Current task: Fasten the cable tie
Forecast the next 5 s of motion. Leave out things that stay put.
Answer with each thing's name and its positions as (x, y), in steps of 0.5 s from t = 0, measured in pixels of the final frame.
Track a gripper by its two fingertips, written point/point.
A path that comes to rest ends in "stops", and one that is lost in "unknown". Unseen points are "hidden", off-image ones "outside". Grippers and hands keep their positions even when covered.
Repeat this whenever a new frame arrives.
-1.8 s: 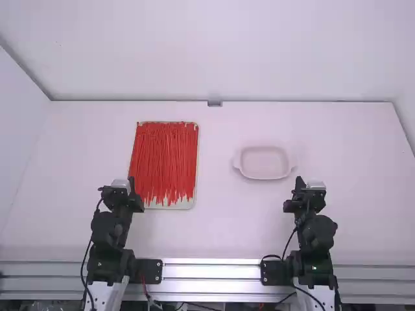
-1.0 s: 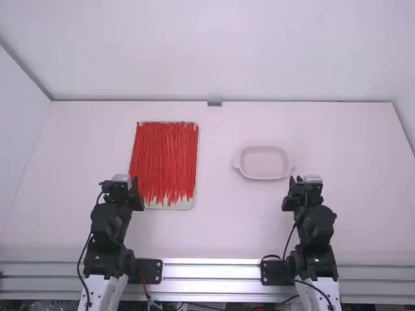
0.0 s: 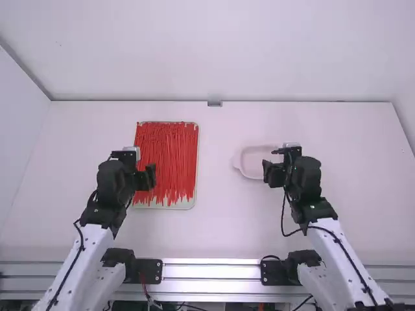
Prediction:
robot's left gripper: (136, 164)/(156, 165) (138, 160)/(163, 159) (136, 144)/(163, 143) (142, 134)/(167, 131) (142, 134)/(166, 132) (140, 129)/(165, 127) (140, 137)/(164, 135) (141, 140)/(165, 138) (141, 136)/(164, 135) (145, 142)/(165, 140) (149, 140)/(159, 139)
robot's right gripper: (263, 161)/(283, 159) (241, 162)/(264, 156) (235, 161)/(259, 154) (235, 161)/(259, 154) (234, 158)/(259, 151) (231, 152)/(255, 145) stops

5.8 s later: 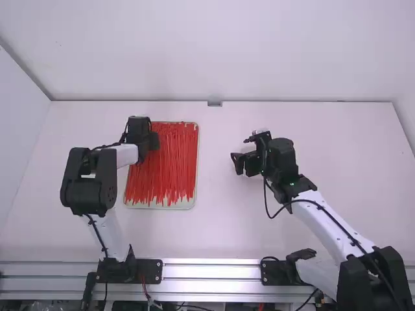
red cable tie: (148, 163) (148, 163) (148, 163) (148, 163) (148, 163) (148, 162) (146, 160) (143, 160) (148, 161) (171, 160) (193, 159)
robot's left gripper: (146, 139)/(154, 138) (148, 136)/(155, 135) (150, 140)/(155, 139) (151, 140)/(154, 140) (152, 140)/(154, 140) (152, 141)/(153, 140) (147, 126)/(149, 126) (135, 111)/(136, 111) (141, 126)/(142, 126) (171, 123)/(172, 124) (195, 123)/(196, 123)
robot's right gripper: (232, 154)/(256, 147) (231, 154)/(255, 147) (231, 154)/(255, 147) (231, 154)/(255, 147) (231, 154)/(255, 147) (231, 154)/(255, 147) (231, 154)/(255, 147) (231, 154)/(255, 147) (222, 152)/(243, 142) (203, 160)/(220, 143) (201, 152)/(220, 139)

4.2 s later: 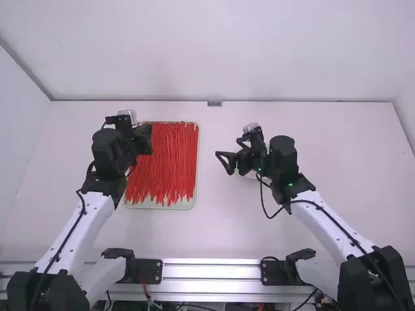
red cable tie: (153, 161) (184, 159) (199, 159) (205, 157) (210, 157) (212, 158) (219, 156) (225, 153) (223, 149) (224, 146) (224, 145)
robot's left gripper: (151, 125)/(152, 125) (183, 123)/(185, 123) (200, 121)/(201, 122) (204, 120)/(205, 120) (207, 121)/(208, 121) (202, 120)/(210, 123) (190, 115)/(204, 124) (200, 105)/(207, 130) (221, 113)/(217, 135) (225, 113)/(223, 124) (226, 117)/(225, 122)
robot's right gripper: (216, 153)/(235, 141) (199, 160)/(216, 143) (200, 150)/(219, 139) (201, 149)/(214, 142) (207, 146)/(209, 145) (208, 147)/(208, 147) (217, 144)/(217, 144) (223, 143)/(223, 143) (219, 142)/(219, 142) (222, 139)/(222, 139) (222, 138)/(222, 138)

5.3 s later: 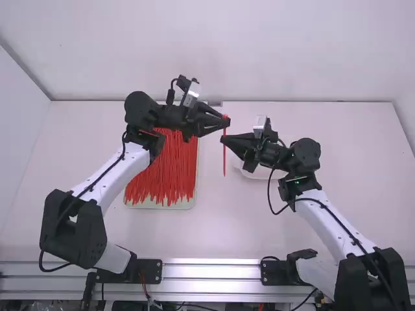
red cable tie: (224, 145) (224, 146) (217, 137) (214, 133) (215, 131) (221, 125) (233, 109) (244, 93) (260, 86) (258, 94) (247, 104)
robot's left gripper: (229, 121)/(229, 124) (228, 121)/(228, 121) (220, 109)/(220, 109) (216, 102)/(216, 102) (216, 100)/(216, 100) (218, 91)/(216, 110) (205, 97)/(206, 114) (200, 92)/(202, 110) (197, 87)/(203, 105) stops
robot's right gripper: (221, 139)/(221, 139) (217, 153)/(226, 128) (213, 165)/(222, 141) (213, 166)/(220, 146) (211, 162)/(211, 162) (213, 160)/(213, 160) (222, 145)/(222, 145) (235, 123)/(235, 123) (256, 112)/(256, 112) (255, 123)/(255, 123) (251, 132)/(251, 132)

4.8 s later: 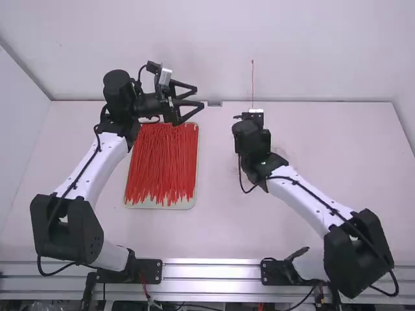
red cable tie: (253, 100) (239, 110) (228, 116) (222, 118) (219, 117) (214, 119) (207, 122) (206, 126) (209, 130) (210, 130) (212, 127)
robot's left gripper: (197, 89)/(203, 105) (199, 89)/(206, 102) (212, 90)/(219, 103) (211, 87)/(214, 90) (212, 86)/(212, 86) (210, 89)/(210, 89) (199, 91)/(199, 91) (201, 98)/(201, 98) (207, 103)/(207, 103) stops
robot's right gripper: (253, 129)/(253, 129) (245, 135)/(245, 135) (236, 140)/(236, 140) (234, 142)/(234, 142) (234, 141)/(234, 141) (203, 148)/(230, 140) (201, 143)/(229, 127) (209, 134)/(229, 112) (206, 131)/(215, 114) (209, 129)/(211, 124) (209, 128)/(209, 128)

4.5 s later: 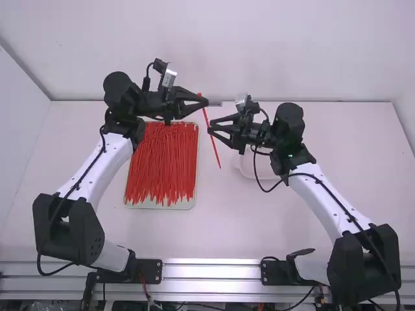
red cable tie: (210, 130) (212, 127) (215, 123) (215, 121) (213, 122) (210, 122) (208, 131) (206, 128) (207, 132) (209, 143) (211, 144)
robot's left gripper: (208, 102)/(208, 102) (210, 102)/(210, 102) (211, 90)/(211, 106) (206, 84)/(206, 96) (206, 90)/(206, 90) (209, 91)/(209, 92) (210, 94)/(210, 94) (206, 89)/(206, 89) (210, 95)/(210, 95) (210, 104)/(210, 104) (211, 104)/(211, 104)
robot's right gripper: (209, 129)/(211, 124) (209, 128)/(209, 128) (210, 125)/(210, 125) (210, 119)/(210, 119) (209, 119)/(209, 119) (209, 119)/(209, 119) (206, 133)/(213, 110) (216, 154)/(214, 122) (219, 176)/(216, 143) (219, 183)/(218, 156) (217, 178)/(216, 162)

